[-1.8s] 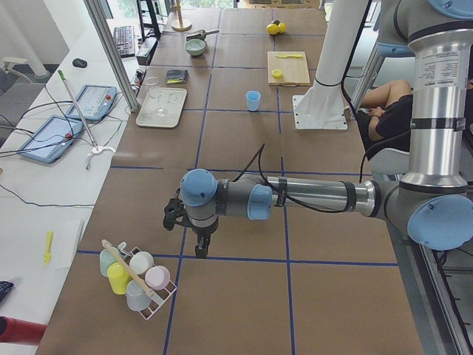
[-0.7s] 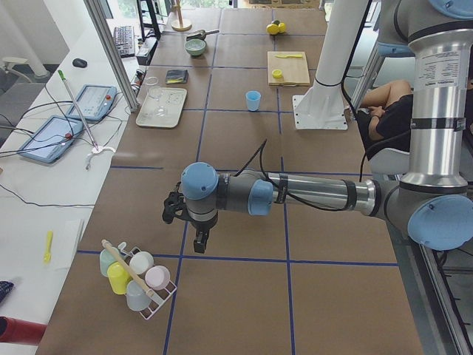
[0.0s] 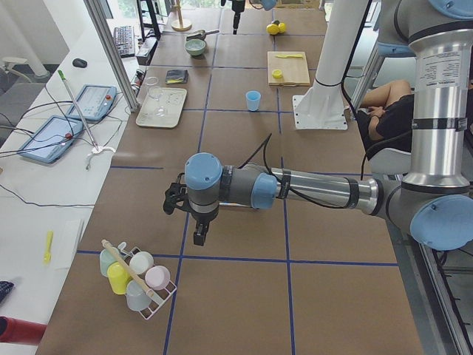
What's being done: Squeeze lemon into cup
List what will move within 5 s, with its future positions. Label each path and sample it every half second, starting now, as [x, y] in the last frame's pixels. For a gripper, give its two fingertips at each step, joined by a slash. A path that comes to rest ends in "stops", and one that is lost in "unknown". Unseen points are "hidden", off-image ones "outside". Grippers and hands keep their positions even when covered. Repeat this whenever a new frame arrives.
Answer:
robot's right gripper: [234, 35]/[236, 29] [255, 57]/[257, 51] [270, 70]/[270, 62] [276, 75]/[276, 66] [280, 78]/[279, 69] [280, 79]/[279, 70] [279, 79]/[278, 70] [278, 79]/[278, 71] stops

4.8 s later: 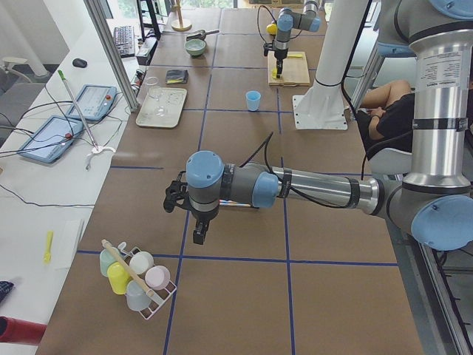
yellow lemon piece: [276, 73] [273, 69] [271, 65] [269, 61] [256, 74] [250, 83] [248, 87] [248, 90] hidden hidden hidden
robot's left gripper: [201, 239]/[209, 213] [201, 239]/[209, 213] [201, 239]/[209, 213] [201, 239]/[209, 213] [202, 241]/[209, 215] [202, 244]/[210, 218] [203, 245]/[210, 219] [203, 245]/[210, 219] [203, 246]/[210, 220] [195, 226]/[203, 202] [190, 201]/[198, 180]
robot's right gripper: [277, 79]/[277, 74] [276, 77]/[276, 72] [274, 71]/[274, 66] [267, 69]/[268, 64] [255, 83]/[256, 77] [249, 95]/[250, 89] [249, 98]/[251, 92] [250, 98]/[252, 91] [251, 95]/[254, 83] [238, 68]/[241, 57] [225, 40]/[225, 30]

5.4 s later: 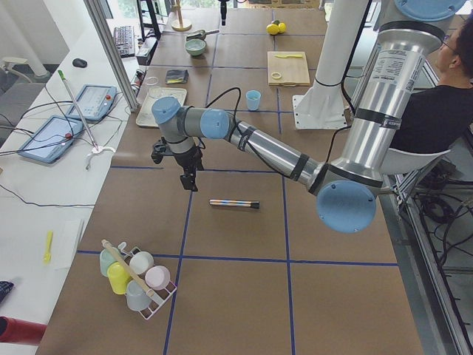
steel muddler with black tip: [234, 203] [234, 203] [234, 203] [234, 203] [234, 201] [233, 196] [228, 173] [220, 130] [212, 86] [227, 72] [239, 65]
robot's left gripper: [195, 190]/[201, 171] [210, 204]/[213, 184] [218, 208]/[219, 189] [223, 210]/[225, 192] [225, 211]/[227, 194] [226, 205]/[227, 200] [214, 182]/[216, 177] [197, 131]/[200, 127] [205, 85]/[207, 81] [218, 61]/[220, 57] [237, 62]/[238, 57]
robot's right gripper: [224, 26]/[223, 20] [225, 15]/[225, 10] [226, 12]/[225, 8] [226, 12]/[226, 8] [225, 11]/[225, 7] [225, 10]/[224, 6] [224, 9]/[224, 4] [226, 7]/[226, 3] [228, 4]/outside stops

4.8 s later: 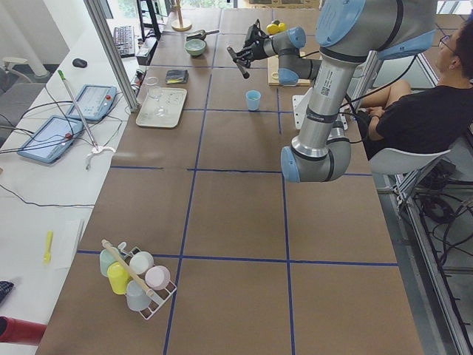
steel muddler with black tip: [238, 63] [241, 70] [243, 76] [243, 80] [243, 83] [245, 82] [248, 81] [241, 76] [231, 89] [223, 123] [216, 155]
robot's left gripper: [232, 61]/[234, 56] [239, 67]/[240, 63] [239, 74]/[241, 69] [239, 78]/[241, 74] [239, 83]/[241, 78] [244, 87]/[245, 83] [245, 83]/[247, 79] [238, 72]/[239, 67] [214, 83]/[216, 79] [204, 127]/[206, 123] [210, 163]/[212, 158]

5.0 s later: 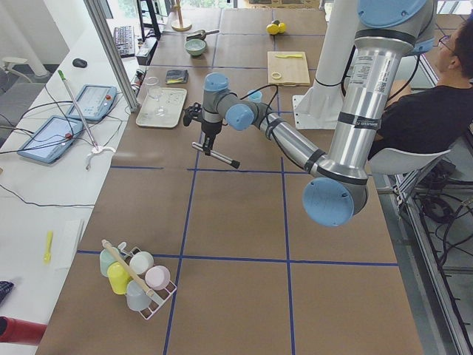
steel muddler with black tip: [216, 155] [223, 174] [229, 193] [229, 195] [229, 197] [229, 198] [229, 198] [229, 198] hidden hidden hidden
robot's left gripper: [210, 161]/[211, 157] [222, 184]/[222, 179] [222, 196]/[222, 192] [221, 199]/[222, 193] [215, 197]/[216, 182] [182, 201]/[190, 182] [170, 240]/[181, 217] [187, 259]/[196, 233] [197, 267]/[204, 240] stops

